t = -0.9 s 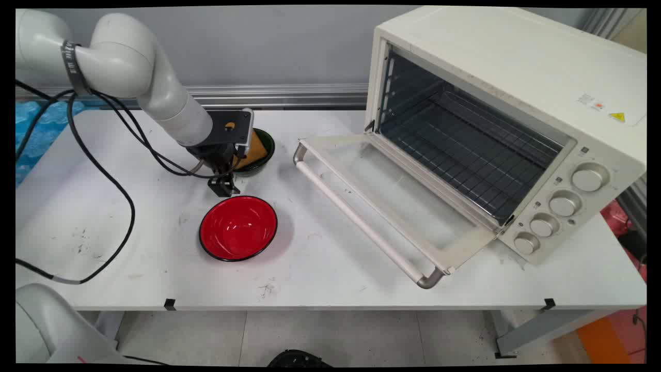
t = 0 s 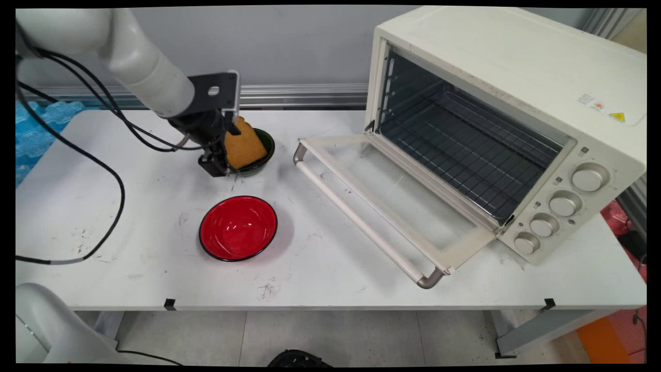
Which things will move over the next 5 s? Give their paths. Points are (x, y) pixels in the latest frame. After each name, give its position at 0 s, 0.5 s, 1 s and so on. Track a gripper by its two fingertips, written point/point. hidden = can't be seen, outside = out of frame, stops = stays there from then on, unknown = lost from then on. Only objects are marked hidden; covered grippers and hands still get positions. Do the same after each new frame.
black two-finger gripper: (228, 173)/(239, 132) (219, 175)/(222, 134) (207, 192)/(209, 149) (209, 210)/(211, 165) (230, 222)/(227, 177) (255, 229)/(248, 185) (282, 234)/(271, 193) (308, 239)/(294, 200) (322, 242)/(306, 204) (333, 243)/(316, 207) (337, 234)/(329, 219)

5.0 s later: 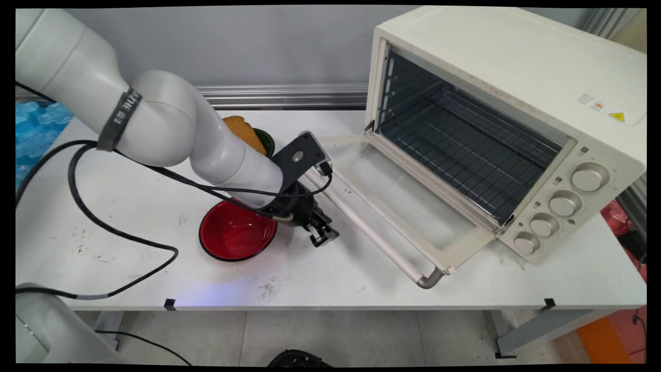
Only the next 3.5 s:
toaster oven glass door: (393, 199) (393, 199) (393, 199) (399, 194) (405, 188) (418, 176) (430, 164) (437, 157)
black two-finger gripper: (337, 234)/(329, 219) (340, 225)/(338, 222) (346, 219)/(344, 216) (354, 208)/(352, 205) (363, 196)/(361, 193) (380, 181)/(378, 178) (397, 165)/(395, 162) (406, 157)/(404, 154)

